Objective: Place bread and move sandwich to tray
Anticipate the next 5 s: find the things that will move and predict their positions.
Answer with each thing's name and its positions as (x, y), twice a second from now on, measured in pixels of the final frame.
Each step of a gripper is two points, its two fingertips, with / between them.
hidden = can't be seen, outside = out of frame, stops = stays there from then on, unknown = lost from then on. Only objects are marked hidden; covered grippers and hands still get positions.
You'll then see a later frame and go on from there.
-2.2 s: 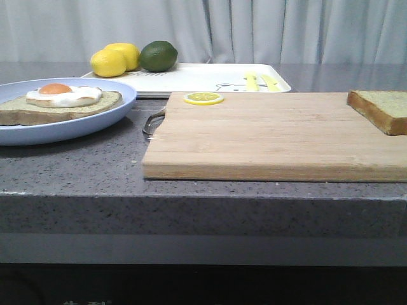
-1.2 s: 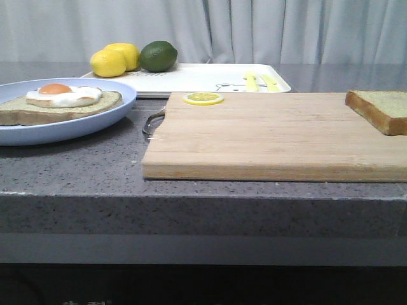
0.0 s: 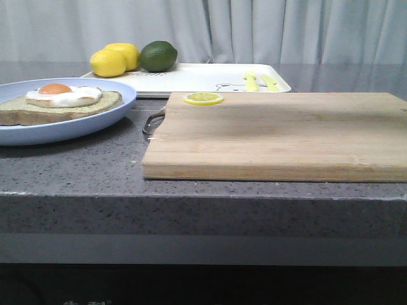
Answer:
plain bread slice: hidden (69, 23) (37, 26) (43, 46) (46, 57) (47, 57) (48, 66) (52, 75) (57, 81) stops
robot's right gripper: outside outside outside (96, 25)/(100, 33) (99, 26)/(102, 34) (100, 27)/(104, 35) (89, 18)/(106, 49) (102, 34)/(123, 62) (155, 0)/(180, 25) outside outside

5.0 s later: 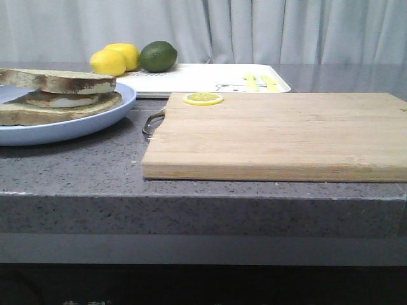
plain bread slice: (57, 81) (57, 81) (57, 81) (57, 81) (57, 81) (57, 81) (58, 82) (59, 67) (115, 22) (149, 23) (158, 37)
light blue plate: (58, 113) (58, 113) (58, 113) (58, 113) (58, 113) (58, 113) (60, 114) (61, 104) (106, 55) (145, 49) (157, 61)
bread slice with fried egg: (60, 107) (60, 107) (60, 107) (60, 107) (60, 107) (60, 107) (61, 108) (62, 99) (116, 51) (154, 44) (165, 56)
robot's left gripper: outside outside outside outside outside outside outside outside (46, 46)/(47, 45) (106, 59)/(107, 58) (118, 81)/(119, 80)

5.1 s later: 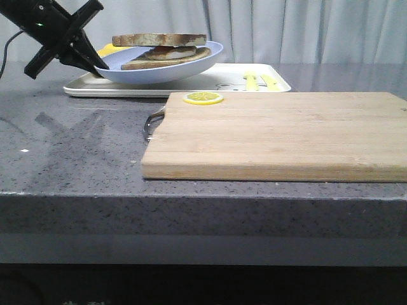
plain bread slice: (160, 40) (165, 49) (168, 53) stops
light blue plate: (158, 64) (162, 72) (164, 75) stops
bread slice with fried egg: (167, 58) (170, 66) (172, 69) stops
robot's left gripper: (118, 80)/(120, 79) (118, 81)/(127, 69) (107, 70)/(119, 58) (76, 26)/(93, 19) (47, 14)/(68, 9) outside outside outside outside outside outside

